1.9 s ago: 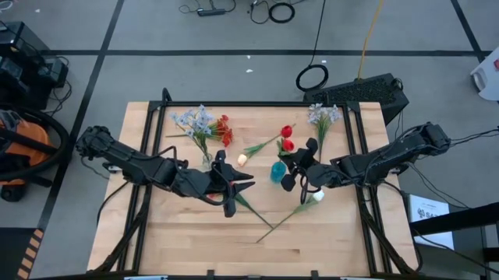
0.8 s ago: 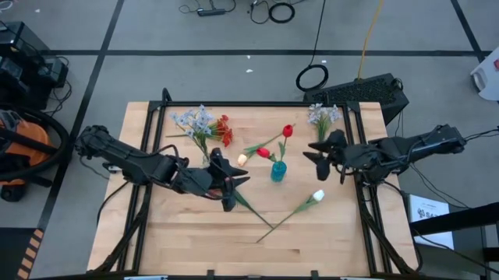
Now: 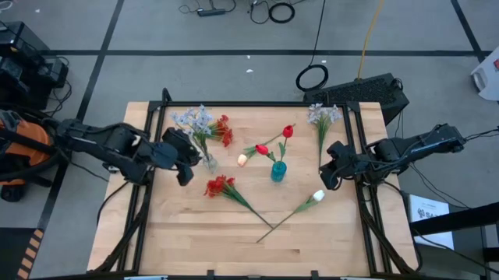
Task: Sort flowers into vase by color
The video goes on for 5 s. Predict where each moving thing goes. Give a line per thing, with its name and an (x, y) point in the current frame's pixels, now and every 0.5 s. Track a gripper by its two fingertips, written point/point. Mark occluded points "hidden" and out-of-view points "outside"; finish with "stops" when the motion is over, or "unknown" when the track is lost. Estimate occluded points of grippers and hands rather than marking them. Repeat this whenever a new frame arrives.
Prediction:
pale blue flower bunch: (322, 127) (322, 127) (322, 127) (322, 127) (322, 127) (322, 127) (324, 128) (337, 106) (322, 90) (284, 98) (240, 139)
robot's left gripper: (200, 154)/(201, 159) (194, 157)/(195, 161) (192, 160)/(193, 164) (190, 166)/(192, 170) (193, 167)/(194, 170) (193, 166)/(195, 170) (195, 166)/(197, 170) (199, 161)/(201, 165) (217, 158)/(219, 162) (224, 155)/(226, 160) (228, 168)/(229, 173)
robot's right gripper: (319, 169)/(320, 169) (318, 163)/(318, 163) (310, 163)/(310, 163) (312, 146)/(312, 146) (327, 137)/(328, 137) (319, 140)/(327, 139) (319, 149)/(323, 148) (325, 130)/(325, 130) (341, 97)/(341, 97) (271, 139)/(271, 139) (238, 168)/(238, 167)

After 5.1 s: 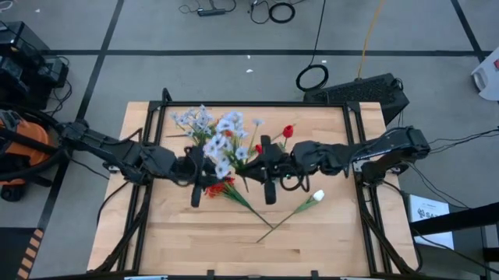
pale blue flower bunch: (231, 147) (229, 148) (229, 156) (228, 158) (224, 152) (186, 145) (176, 138) (180, 132) (189, 131) (193, 131) (193, 132)
robot's left gripper: (231, 174)/(231, 179) (241, 184)/(241, 189) (243, 182)/(243, 187) (244, 182)/(244, 184) (240, 177)/(240, 177) (206, 162)/(206, 162) (196, 155)/(196, 155) (200, 148)/(200, 148) (202, 145)/(202, 145) (202, 148)/(203, 149) (203, 150)/(204, 152)
robot's right gripper: (236, 171)/(236, 171) (234, 175)/(234, 175) (235, 177)/(235, 177) (235, 177)/(235, 176) (238, 176)/(238, 168) (284, 149)/(285, 142) (303, 151)/(303, 151) (297, 159)/(297, 159) (295, 159)/(295, 159) stops

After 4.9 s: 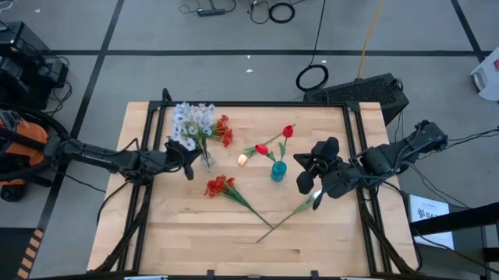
pale blue flower bunch: (193, 131) (194, 136) (191, 145) stops
robot's left gripper: (202, 149)/(203, 151) (203, 151)/(205, 155) (202, 149)/(205, 157) (195, 147)/(198, 156) (183, 144)/(186, 152) (172, 129)/(178, 133) (164, 121)/(172, 122) (171, 120)/(179, 120) (172, 127)/(180, 126) (185, 118)/(192, 119) (188, 119)/(191, 126)
robot's right gripper: (294, 156)/(294, 156) (294, 153)/(294, 153) (294, 152)/(294, 152) (294, 148)/(294, 148) (294, 148)/(294, 148) (294, 148)/(294, 148) (292, 145)/(292, 145) stops

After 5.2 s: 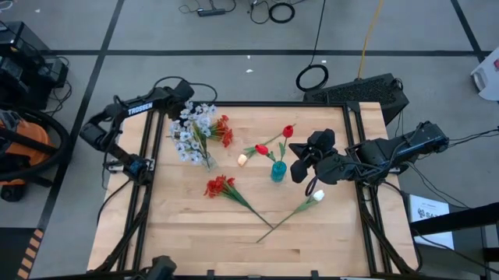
red flower bunch: (212, 132) (211, 132) (211, 132) (207, 117) (199, 82) (197, 57) (210, 58) (216, 84) (264, 140) (299, 155) (305, 157)
robot's left gripper: (187, 123)/(188, 131) (189, 131)/(189, 139) (190, 136)/(190, 136) (185, 127)/(185, 127) (177, 94)/(177, 94) (177, 71)/(177, 71) (202, 76)/(202, 76) (227, 111)/(227, 111) (264, 163)/(264, 163) (294, 175)/(294, 175) (306, 180)/(306, 180)
robot's right gripper: (290, 145)/(290, 145) (290, 144)/(290, 144) (288, 146)/(288, 146) (289, 146)/(289, 146) (290, 153)/(290, 153) (302, 163)/(302, 163) (304, 183)/(304, 183) (317, 180)/(317, 180) (319, 184)/(319, 184) (319, 180)/(319, 180) (314, 183)/(314, 183)

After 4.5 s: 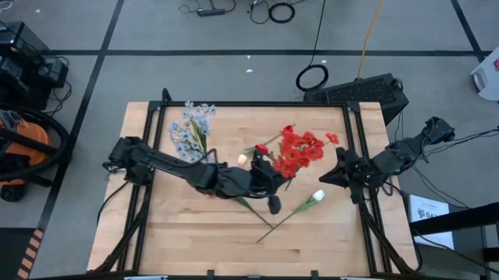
red flower bunch: (299, 155) (305, 157) (310, 160) (310, 162) (311, 161) (311, 154) (311, 146) (300, 142) (287, 139) (278, 140) (278, 144)
robot's left gripper: (294, 175)/(294, 175) (306, 180)/(306, 180) (306, 181)/(306, 181) (305, 181)/(305, 181) (305, 180)/(305, 181) (303, 179)/(306, 186) (284, 174)/(286, 181) (245, 157)/(245, 163) (221, 150)/(221, 156) stops
robot's right gripper: (319, 180)/(319, 180) (314, 183)/(314, 183) (306, 190)/(305, 183) (302, 187)/(301, 182) (299, 186)/(299, 185) (301, 183)/(301, 182) (301, 173)/(301, 173) (293, 168)/(293, 167) (280, 158)/(280, 158) stops

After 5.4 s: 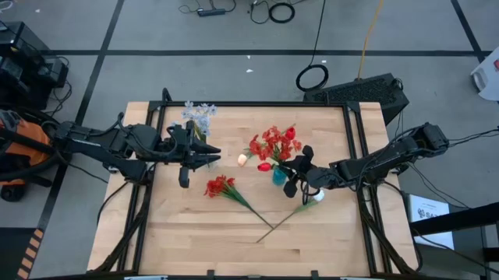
red flower bunch: (278, 148) (278, 152) (279, 156) stops
robot's left gripper: (221, 151)/(221, 156) (221, 151)/(221, 157) (221, 151)/(221, 157) (221, 151)/(221, 156) (220, 145)/(221, 151) (234, 162)/(235, 168) (241, 173)/(243, 178) (248, 184)/(251, 190) (251, 187)/(253, 193) (247, 190)/(249, 196) (232, 191)/(234, 196)
robot's right gripper: (277, 166)/(278, 163) (278, 167)/(280, 163) (279, 175)/(281, 168) (286, 171)/(288, 165) (299, 171)/(300, 165) (316, 168)/(318, 165) (322, 167)/(323, 165) (322, 168)/(323, 166) (328, 172)/(328, 172) (329, 182)/(329, 182) (329, 193)/(329, 193)

